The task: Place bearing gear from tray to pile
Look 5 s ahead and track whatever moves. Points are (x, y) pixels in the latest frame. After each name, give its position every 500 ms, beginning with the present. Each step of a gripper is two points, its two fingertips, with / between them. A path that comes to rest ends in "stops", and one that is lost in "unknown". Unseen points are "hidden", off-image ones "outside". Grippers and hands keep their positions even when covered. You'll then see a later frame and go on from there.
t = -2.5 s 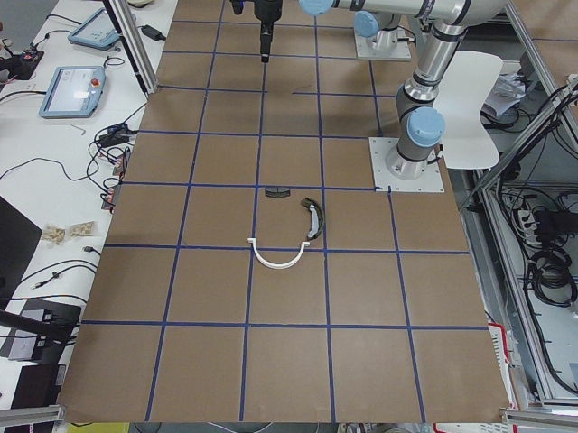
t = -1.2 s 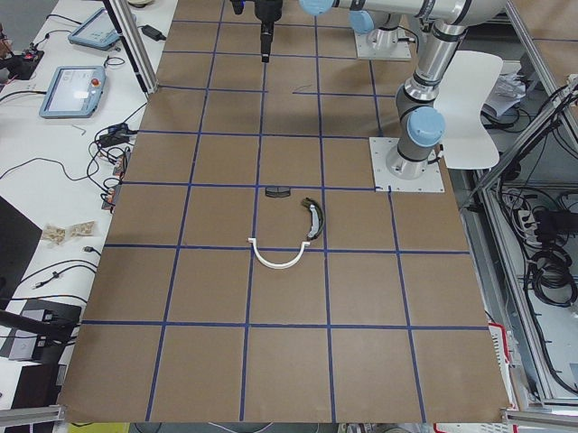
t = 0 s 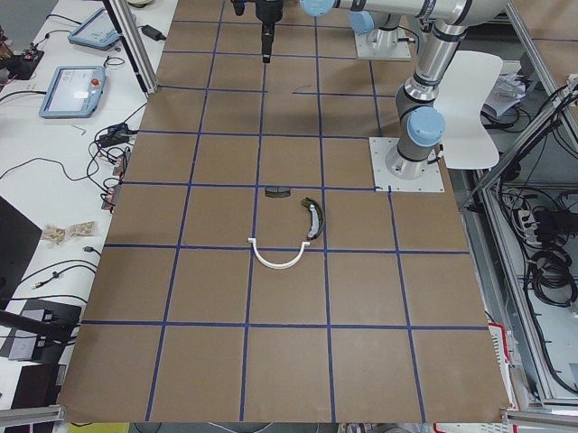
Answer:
small black bearing gear: hidden hidden hidden hidden hidden hidden (277, 69) (281, 79) (288, 95) stops
robot's left gripper: (266, 63)/(268, 45) (267, 63)/(268, 45) (266, 63)/(268, 45) (266, 63)/(268, 45) (266, 63)/(268, 45) (266, 64)/(268, 46) (267, 66)/(269, 48) (266, 69)/(268, 51) (270, 93)/(271, 75) (274, 117)/(274, 100) (280, 104)/(279, 89)
robot's right gripper: outside outside outside outside outside (280, 18)/(280, 16) (280, 60)/(281, 57) (287, 88)/(288, 86) (289, 95)/(290, 89) (273, 77)/(276, 66) (266, 38)/(270, 27)

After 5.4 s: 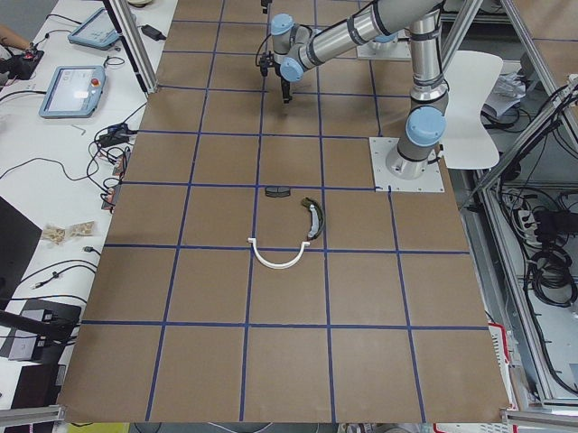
small black bearing gear: (289, 98) (289, 99) (288, 99) (279, 118) (269, 142) (259, 165) (268, 187) (275, 206) stops
robot's left gripper: (287, 103)/(286, 89) (289, 107)/(289, 94) (289, 103)/(288, 99) (279, 104)/(279, 100) (262, 115)/(262, 110) (263, 164)/(264, 157) (269, 203)/(270, 196) (268, 209)/(270, 192) (264, 180)/(266, 159) (265, 120)/(263, 101) (269, 80)/(268, 63)
robot's right gripper: (266, 15)/(271, 5) outside outside outside outside outside outside outside outside outside (259, 19)/(259, 17)

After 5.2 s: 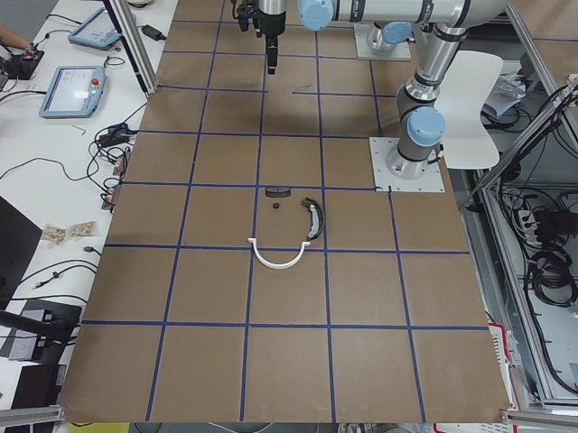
robot's left gripper: (271, 74)/(271, 57) (275, 72)/(274, 55) (276, 73)/(275, 56) (277, 76)/(276, 58) (280, 78)/(279, 61) (285, 84)/(283, 69) (290, 95)/(289, 81) (290, 101)/(290, 87) (290, 102)/(290, 93) (288, 97)/(288, 93) (277, 102)/(276, 98)
robot's right gripper: (261, 39)/(262, 37) (278, 79)/(278, 77) (290, 93)/(290, 91) (280, 86)/(282, 77) (273, 47)/(276, 37) (284, 9)/outside (288, 5)/outside outside stops

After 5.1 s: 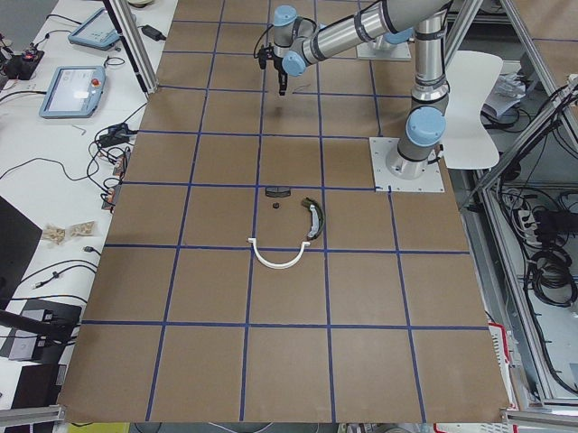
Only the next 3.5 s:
small black bearing gear: (282, 93) (276, 147) (272, 187) (274, 201) (275, 212) stops
robot's left gripper: (274, 106)/(273, 102) (269, 145)/(269, 140) (275, 198)/(276, 192) (275, 213)/(276, 207) (271, 211)/(274, 196) (271, 165)/(273, 144) (274, 86)/(274, 68) (278, 70)/(278, 53)

